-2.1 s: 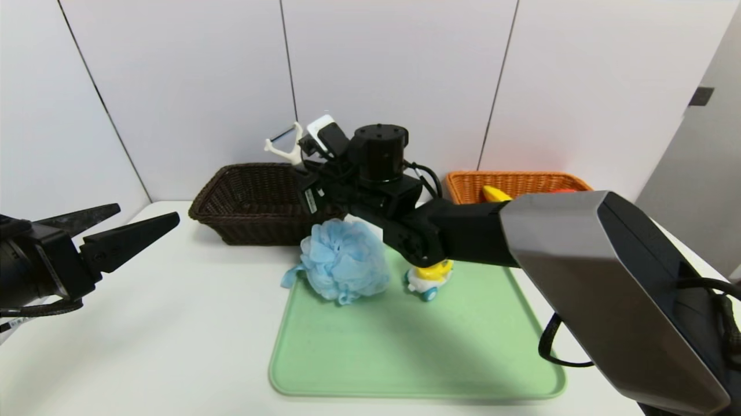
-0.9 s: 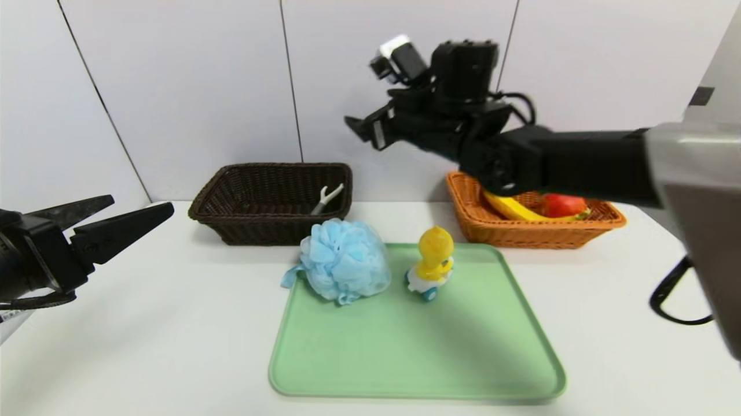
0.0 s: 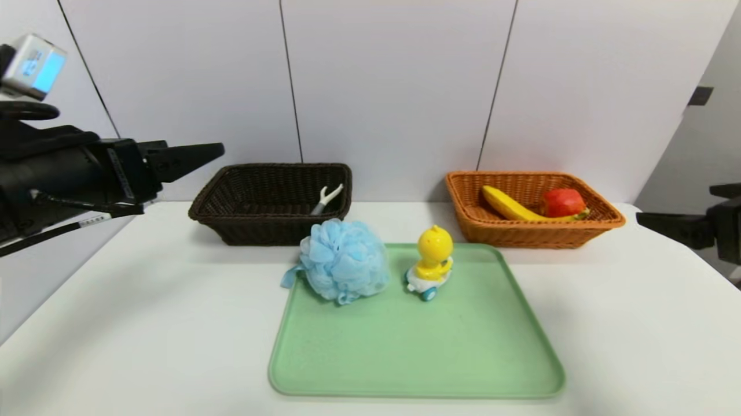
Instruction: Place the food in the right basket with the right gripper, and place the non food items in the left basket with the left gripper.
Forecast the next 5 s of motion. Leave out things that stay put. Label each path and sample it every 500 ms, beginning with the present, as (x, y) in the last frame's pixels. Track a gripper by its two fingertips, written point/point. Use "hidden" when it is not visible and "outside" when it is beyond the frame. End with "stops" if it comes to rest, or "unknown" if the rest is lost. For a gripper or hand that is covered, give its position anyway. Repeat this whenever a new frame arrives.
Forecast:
blue bath pouf: (343, 261) (343, 261) (343, 261) (343, 260) (340, 259) (338, 252) (321, 192) (250, 125) (241, 159) (253, 194) (248, 198)
robot's left gripper: (165, 149)/(217, 148) (265, 194)/(317, 207) (307, 217)/(357, 232) (317, 235)/(364, 250) (325, 249)/(353, 259) (333, 246)/(337, 247) (313, 185)/(317, 186) (239, 109)/(242, 109) (234, 152)/(237, 152) (223, 173)/(248, 174) (232, 122)/(274, 123)
robot's right gripper: (645, 210)/(720, 186) (680, 240)/outside (679, 244)/outside (671, 243)/outside (670, 244)/outside (668, 248)/outside (663, 259)/(739, 242) (666, 269)/(740, 251) (671, 268)/outside (666, 263)/outside (657, 267)/(731, 250)

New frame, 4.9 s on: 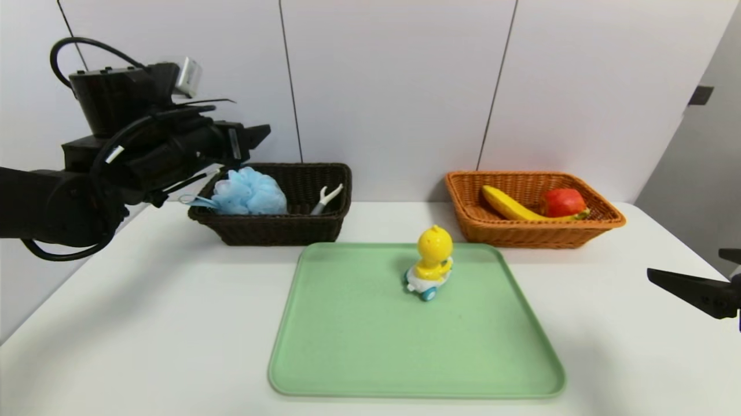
yellow duck toy: (431, 263) (431, 263) (431, 263) (431, 263) (431, 263) (431, 263) (431, 263) (431, 263) (430, 263) (430, 263) (416, 234)
robot's left gripper: (227, 130)/(266, 132) (285, 154)/(336, 158) (320, 203)/(379, 213) (370, 252)/(434, 275) (391, 269)/(451, 297) (397, 259)/(453, 284) (404, 242)/(458, 263) (412, 239)/(465, 260) (414, 244)/(466, 265) (415, 247)/(457, 264) (431, 252)/(440, 255)
robot's right gripper: (658, 267)/(732, 250) (653, 267)/(726, 250) (643, 265)/(715, 249) (638, 266)/(709, 251) (637, 269)/(708, 256) (638, 274)/(709, 260) (635, 280)/(704, 266) (634, 284)/(702, 270) (631, 285)/(700, 271) stops

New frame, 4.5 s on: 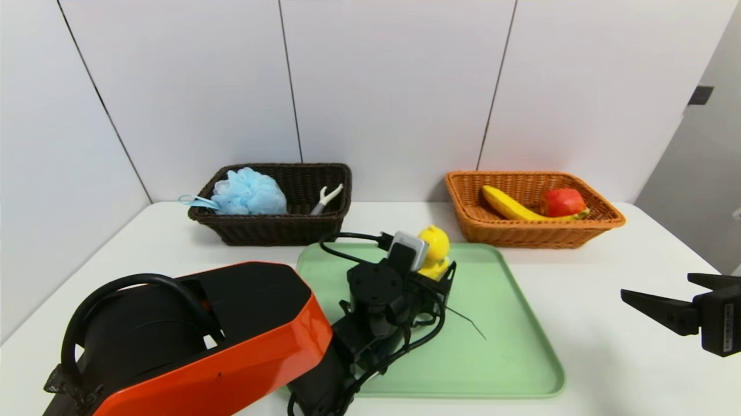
yellow duck toy: (430, 263) (416, 232) (401, 200) (371, 164) (281, 143) (274, 158) (289, 172) (304, 197) stops
robot's left gripper: (417, 248)/(455, 264) (430, 251)/(440, 255) (422, 226)/(432, 229) (378, 164)/(388, 165) (280, 145)/(289, 146) (273, 162)/(282, 163) (286, 170)/(297, 171) (279, 170)/(310, 174) (231, 114)/(277, 116) (83, 127)/(157, 132) outside/(53, 198)
robot's right gripper: (630, 288)/(699, 274) (630, 290)/(698, 276) (627, 293)/(693, 278) (626, 296)/(692, 281) (618, 246)/(684, 233) (599, 217)/(662, 206) (593, 221)/(655, 210) (591, 225)/(652, 214) (595, 216)/(657, 205) (651, 201)/(725, 189) outside

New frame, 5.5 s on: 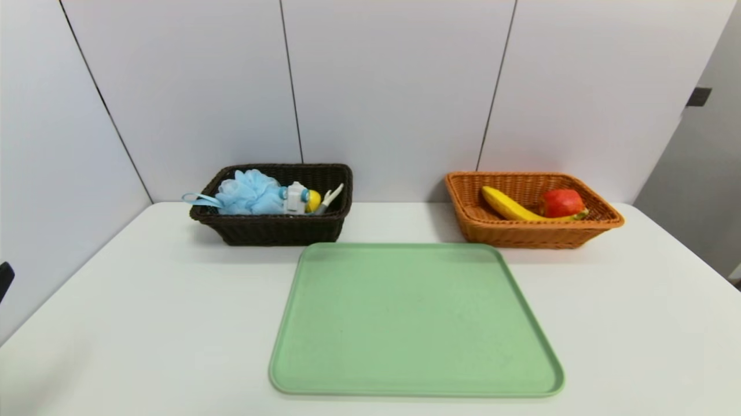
robot's left gripper: outside/(6, 272) outside outside outside outside outside outside outside outside outside outside

